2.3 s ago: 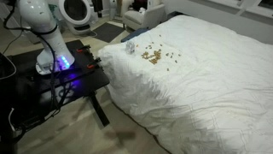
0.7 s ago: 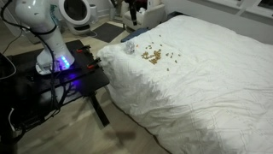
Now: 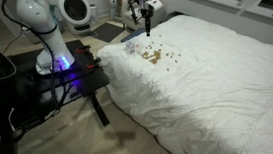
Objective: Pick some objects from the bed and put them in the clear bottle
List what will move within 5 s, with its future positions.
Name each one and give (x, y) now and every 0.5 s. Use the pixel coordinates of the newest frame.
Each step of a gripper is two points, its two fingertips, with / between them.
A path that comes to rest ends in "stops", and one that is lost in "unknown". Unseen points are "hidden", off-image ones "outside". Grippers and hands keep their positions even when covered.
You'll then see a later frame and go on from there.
gripper: (149, 36)/(148, 29) (151, 43)/(150, 37) (151, 50)/(151, 43) (152, 54)/(152, 47) (154, 56)/(154, 50) (156, 59)/(155, 53) (155, 62)/(154, 56) (155, 64)/(154, 58) (155, 65)/(154, 60) (156, 63)/(155, 62) (153, 63)/(153, 63)

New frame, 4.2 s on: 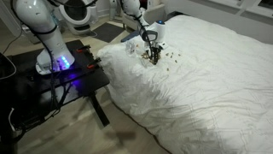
brown almond: (153, 61) (152, 58) (150, 55) (146, 50) (140, 43) (133, 36) (131, 37) (130, 41) (130, 43) (131, 47) (131, 51)
gripper: (155, 64)/(155, 60) (155, 63)/(155, 63) (152, 60)/(152, 60) (144, 46)/(144, 46) (139, 39)/(139, 39) (134, 35)/(134, 35) (131, 38)/(131, 38) (130, 42)/(130, 42) (131, 43)/(130, 43) (131, 44)/(131, 43) (133, 45)/(130, 42)

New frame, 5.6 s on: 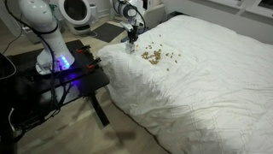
gripper: (132, 44)/(130, 43) (133, 45)/(130, 42) (132, 44)/(131, 43) (133, 41)/(133, 41) (137, 35)/(137, 35) (147, 37)/(146, 36) (150, 41)/(145, 38) (150, 46)/(145, 42) (151, 50)/(146, 46) (151, 54)/(146, 49) (149, 57)/(144, 52)

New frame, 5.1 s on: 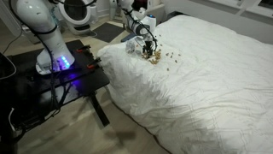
brown almond: (143, 56) (143, 56) (144, 57) (145, 56) (143, 51) (140, 45) (136, 41) (132, 37) (131, 40) (130, 46) (130, 52)
gripper: (149, 58)/(144, 53) (147, 59)/(143, 54) (146, 58)/(145, 56) (146, 57)/(146, 57) (147, 52)/(147, 52) (141, 45)/(141, 45) (135, 39)/(135, 39) (133, 38)/(133, 38) (131, 39)/(131, 39) (131, 41)/(130, 40) (133, 42)/(129, 39)

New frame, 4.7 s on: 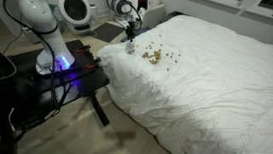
gripper: (131, 42)/(129, 40) (137, 41)/(132, 37) (145, 39)/(141, 34) (150, 39)/(145, 33) (152, 44)/(147, 39) (150, 50)/(146, 45) (150, 53)/(145, 47) (148, 55)/(144, 49) (148, 57)/(143, 51) (147, 57)/(144, 54) (146, 56)/(146, 56)

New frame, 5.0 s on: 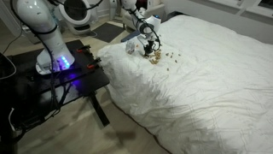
brown almond: (145, 56) (146, 55) (145, 52) (141, 47) (136, 41) (134, 41) (131, 41) (130, 41) (131, 43) (131, 50) (131, 52)
gripper: (146, 56)/(146, 56) (147, 54)/(147, 54) (146, 52)/(146, 52) (142, 47)/(142, 47) (136, 40)/(136, 40) (131, 38)/(131, 38) (130, 39)/(130, 39) (131, 41)/(131, 41) (131, 42)/(131, 42) stops

